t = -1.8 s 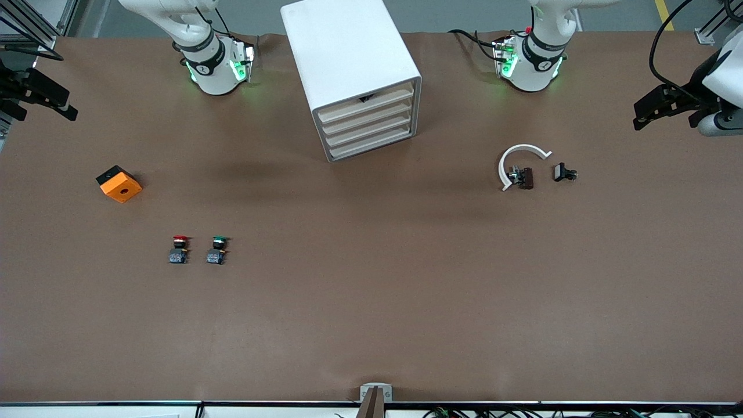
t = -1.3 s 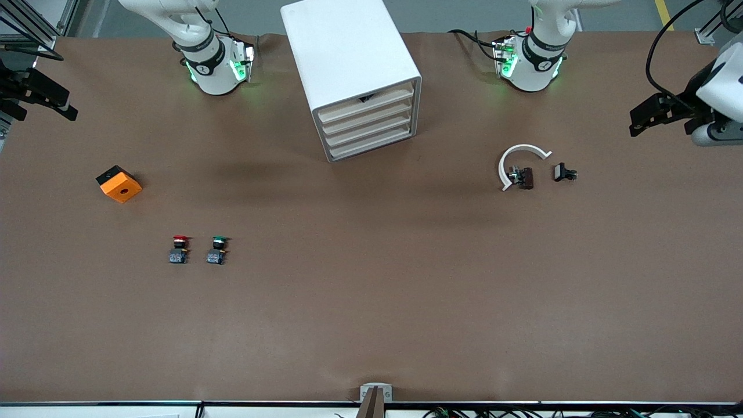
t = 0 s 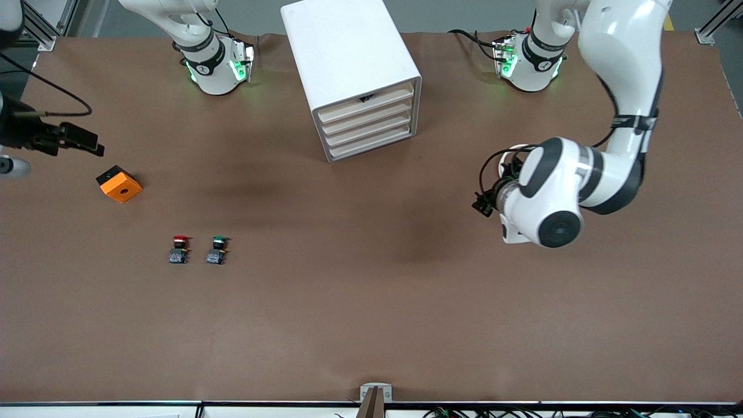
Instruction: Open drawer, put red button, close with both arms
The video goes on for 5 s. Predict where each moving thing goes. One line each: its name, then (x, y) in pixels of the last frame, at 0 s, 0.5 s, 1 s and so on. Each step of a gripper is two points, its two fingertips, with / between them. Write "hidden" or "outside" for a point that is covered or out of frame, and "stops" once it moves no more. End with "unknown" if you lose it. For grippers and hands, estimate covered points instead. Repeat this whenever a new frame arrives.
red push button: (179, 250) (179, 250) (179, 250) (179, 250) (179, 250) (179, 250) (179, 250) (174, 248) (206, 228) (257, 199) (308, 171)
white cabinet drawer: (362, 102) (362, 102) (362, 102) (362, 102) (362, 102) (362, 102) (362, 102) (365, 111) (369, 121) (371, 127) (373, 134)
robot's left gripper: (480, 193)/(503, 167) (442, 181)/(451, 152) (408, 167)/(409, 139) (392, 155)/(391, 129) (386, 143)/(383, 120) (376, 129)/(374, 111) (371, 120)/(371, 115) (376, 129)/(376, 126) (386, 148)/(385, 144) (391, 163)/(390, 156) (413, 203)/(411, 175)
robot's right gripper: (59, 152)/(102, 152) (69, 198)/(109, 199) (115, 239)/(149, 242) (147, 258)/(178, 260) (154, 256)/(183, 258) (160, 256)/(189, 259) (171, 257)/(185, 258) (171, 255)/(184, 256) (164, 248)/(178, 251) (225, 213)/(239, 219) (292, 177)/(305, 186)

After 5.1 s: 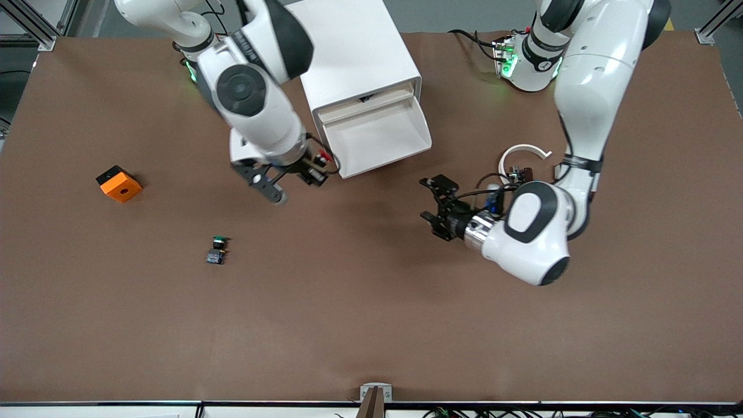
red push button: (317, 166) (349, 152) (381, 139) (397, 134) (397, 134) (397, 134) hidden hidden hidden hidden hidden
white cabinet drawer: (374, 135) (374, 135) (374, 135) (374, 135) (374, 135) (373, 134) (369, 120) (364, 107) stops
robot's left gripper: (421, 211)/(420, 181) (478, 233)/(483, 194) (492, 218)/(515, 185) (474, 214)/(505, 195) (455, 210)/(486, 199) (419, 187)/(448, 179) (390, 164)/(418, 154) (371, 139)/(398, 128) (367, 130)/(394, 118) (389, 169)/(416, 154) (454, 207)/(480, 185)
robot's right gripper: (304, 170)/(317, 180) (352, 141)/(363, 152) (380, 129)/(389, 139) (386, 132)/(394, 142) (378, 129)/(401, 151) (349, 152)/(380, 168) (267, 178)/(307, 183) (180, 198)/(223, 193) (107, 194)/(150, 190) (64, 189)/(109, 189) (55, 188)/(101, 189)

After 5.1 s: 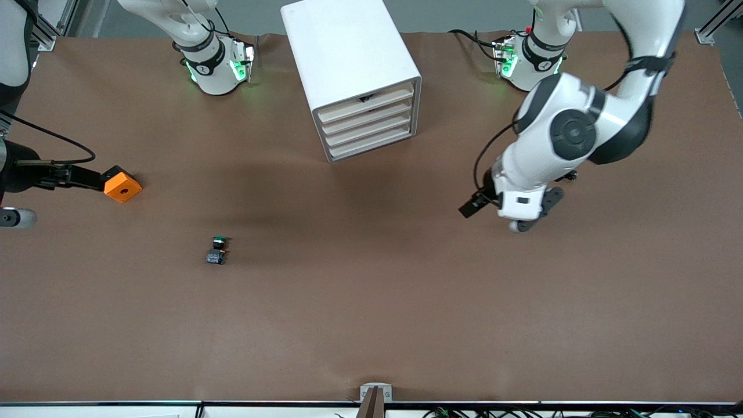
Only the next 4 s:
robot's left gripper: (465, 210)/(490, 187) (529, 210)/(557, 183) (584, 189)/(620, 167) (623, 163)/(669, 150) (641, 132)/(693, 128) (637, 120)/(687, 119) (628, 122)/(678, 121) stops
robot's right gripper: (57, 185)/(103, 186) (54, 177)/(100, 178) (37, 173)/(83, 175) (20, 170)/(68, 173) (1, 151)/(52, 155) outside/(50, 142) (19, 133)/(67, 136) (27, 125)/(73, 127) (28, 127)/(74, 129)

